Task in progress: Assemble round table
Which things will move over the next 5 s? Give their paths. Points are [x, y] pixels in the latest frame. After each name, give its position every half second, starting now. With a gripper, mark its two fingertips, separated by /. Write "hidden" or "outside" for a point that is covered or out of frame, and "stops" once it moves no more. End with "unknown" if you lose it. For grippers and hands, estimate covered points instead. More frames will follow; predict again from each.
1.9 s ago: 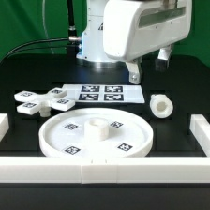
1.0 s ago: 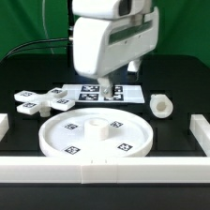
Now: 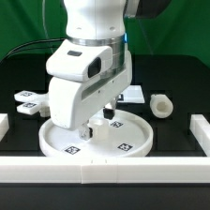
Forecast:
round white tabletop: [96, 135] [97, 134] [97, 134] [111, 135] [133, 137] [141, 138] stops
gripper: [88, 137]/[106, 120] [89, 137]/[104, 124] [91, 135]/[102, 125] [105, 136]/[116, 125] [131, 138]/[139, 127] [138, 139]/[147, 128] [136, 141]/[148, 125] [133, 112]/[153, 101] [142, 102]/[166, 94] [137, 99]/[169, 95] [142, 97]/[177, 96]

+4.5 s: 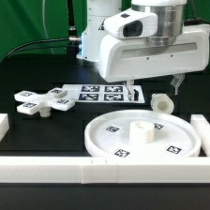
white cylindrical table leg: [162, 104] [162, 104] [162, 104] [162, 104] hidden hidden hidden hidden [164, 84] [165, 92] [167, 86]
gripper: [137, 99]/[169, 95] [142, 97]/[177, 96] [142, 97]/[175, 96] [144, 96]/[176, 95] [145, 97]/[177, 97] [146, 107]/[177, 106] [149, 109]/[175, 108] [153, 107]/[172, 106] [152, 87]/[173, 85] [151, 93]/[173, 90] [156, 83]/[179, 80]

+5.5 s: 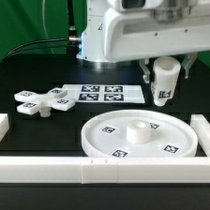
white cylindrical table leg: [165, 80] [162, 81] [142, 89] [142, 95] [141, 102] [140, 107] [139, 108] stops
gripper: [153, 78]/[178, 75] [150, 75]/[175, 73] [131, 81]/[155, 80] [131, 87]/[155, 85] [130, 95]/[153, 93] [130, 100]/[153, 98] [128, 102]/[151, 100] [118, 92]/[155, 90] [119, 87]/[156, 85] [122, 92]/[158, 87] [120, 96]/[155, 89]

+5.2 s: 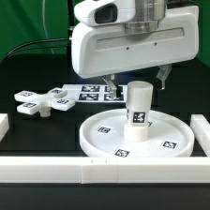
round white tabletop: [137, 136] [137, 136] [140, 136] [143, 137] stops
white cylindrical table leg: [139, 108] [137, 108] [140, 108] [143, 109] [145, 110] [145, 111] [145, 111] [142, 111] stops
gripper: [119, 97]/[154, 90] [126, 96]/[149, 91] [127, 95]/[152, 93] [131, 93]/[153, 95] [137, 91]/[154, 97] [143, 91]/[153, 98] [146, 92]/[144, 99] [145, 90]/[147, 102] [138, 93]/[155, 100] [130, 96]/[162, 100] [126, 98]/[164, 96]

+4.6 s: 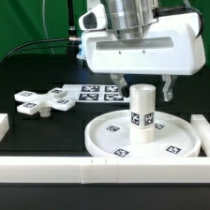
gripper: [129, 97]/[163, 99] [125, 99]/[165, 95] [127, 102]/[164, 93] [130, 103]/[159, 92] [134, 104]/[151, 91] [144, 108]/[145, 94] [150, 109]/[139, 95] [147, 106]/[138, 97] [146, 107]/[138, 97] [138, 106]/[145, 97] [135, 105]/[150, 98]

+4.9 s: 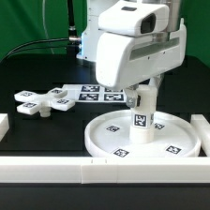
gripper: [136, 105]/[149, 98] [131, 103]/[154, 100] [131, 102]/[156, 102] [131, 100]/[154, 103] [137, 99]/[154, 105] [134, 98]/[161, 107] [131, 101]/[168, 103] [132, 103]/[171, 99] [134, 105]/[166, 97] [139, 109]/[160, 97] [143, 110]/[151, 96]

